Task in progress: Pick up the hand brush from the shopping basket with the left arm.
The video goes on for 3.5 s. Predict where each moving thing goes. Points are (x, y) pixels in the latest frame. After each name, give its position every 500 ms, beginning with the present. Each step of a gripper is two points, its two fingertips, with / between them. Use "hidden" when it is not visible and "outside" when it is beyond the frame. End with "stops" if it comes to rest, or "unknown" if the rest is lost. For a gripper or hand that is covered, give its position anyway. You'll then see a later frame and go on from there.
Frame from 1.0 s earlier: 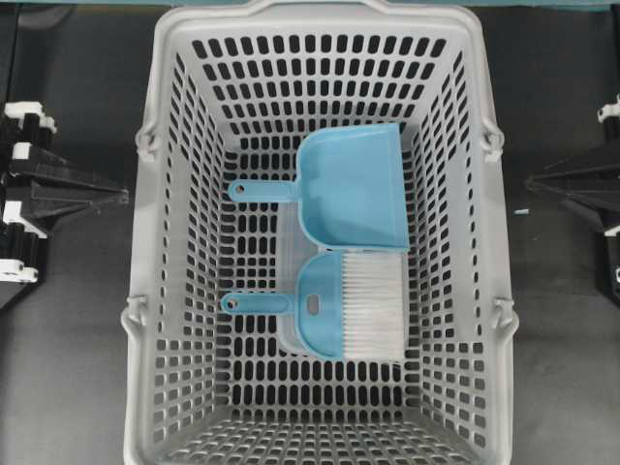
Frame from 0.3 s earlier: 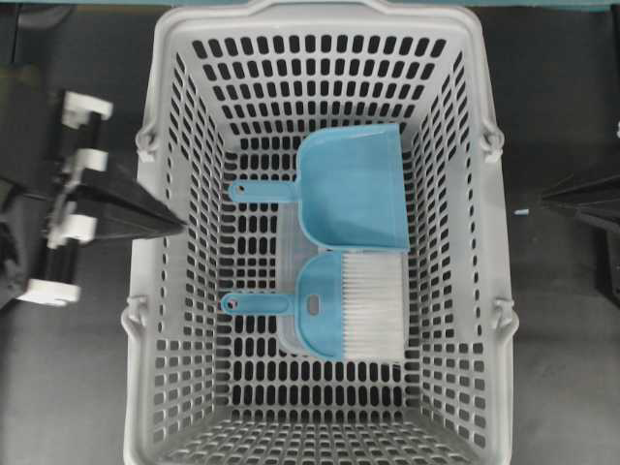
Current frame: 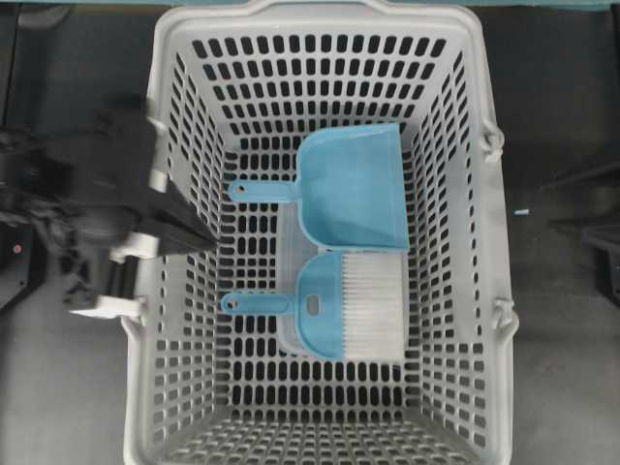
blue hand brush: (327, 306) (327, 306) (327, 306) (327, 306) (328, 306) (328, 304) (338, 296) (333, 253)
left gripper: (216, 240)/(216, 247) (267, 223)/(268, 304) (268, 257)/(270, 335) (260, 269)/(260, 336) (257, 278)/(257, 329) (256, 292)/(256, 315) (255, 285)/(255, 304) (240, 241)/(240, 264)
right gripper: (539, 187)/(548, 224) (545, 170)/(559, 232) (544, 172)/(557, 234) (542, 175)/(555, 237) stops

